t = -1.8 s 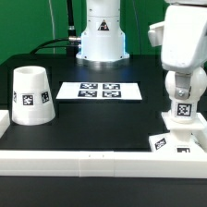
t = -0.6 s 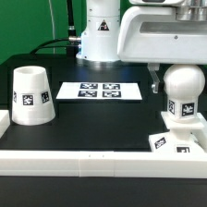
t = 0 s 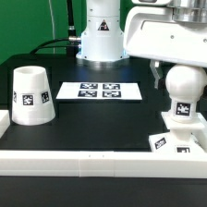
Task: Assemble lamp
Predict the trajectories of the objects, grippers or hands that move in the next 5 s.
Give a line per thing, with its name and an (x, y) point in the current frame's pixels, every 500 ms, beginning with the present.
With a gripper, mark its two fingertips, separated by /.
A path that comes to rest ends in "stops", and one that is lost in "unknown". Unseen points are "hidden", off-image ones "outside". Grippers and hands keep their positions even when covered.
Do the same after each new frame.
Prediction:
gripper: (165, 90)/(204, 97) (168, 89)/(200, 98) (162, 89)/outside (163, 89)/outside (164, 92)/(205, 88) (172, 93)/(200, 86) (184, 95)/(187, 85) (197, 96)/(182, 84) (195, 96)/(173, 85) (194, 96)/(174, 85) (180, 94)/(184, 85)

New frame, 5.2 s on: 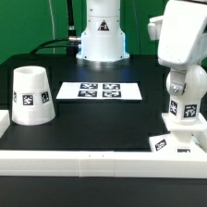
white lamp bulb: (186, 92) (184, 90) (181, 87) (173, 86) (171, 86) stops
white lamp base: (180, 141) (176, 139) (171, 136) (166, 135) stops
gripper: (177, 93)/(188, 86) (173, 91)/(195, 87) (161, 86)/(197, 86) (158, 83)/(197, 87) (143, 58)/(189, 61) (129, 48)/(173, 52) (82, 51)/(123, 49) (79, 54)/(119, 51) (41, 62)/(78, 58) (36, 63)/(73, 60) (29, 71)/(64, 67)

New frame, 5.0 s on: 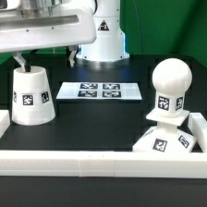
white lamp bulb: (171, 86) (171, 86) (171, 86) (171, 86) (171, 86) (171, 86) (171, 86) (171, 86) (169, 85) (166, 84) (165, 85)
white lamp base: (166, 135) (166, 135) (166, 135) (166, 135) (166, 135) (166, 135) (166, 135) (165, 134) (163, 134) (160, 133) (160, 134)
white lamp shade: (32, 97) (32, 97) (34, 95) (52, 85) (80, 69) (107, 54) (126, 36) (158, 33) (168, 51) (165, 71) (164, 87)
gripper: (29, 71)/(64, 67) (33, 78)/(62, 75) (46, 76)/(49, 76) (54, 75)/(57, 75) (108, 41)/(110, 41) (124, 28)/(127, 27) (142, 5)/(145, 4) (186, 1)/(189, 0) (189, 34)/(193, 34) (184, 53)/(187, 53) (172, 55)/(192, 52)

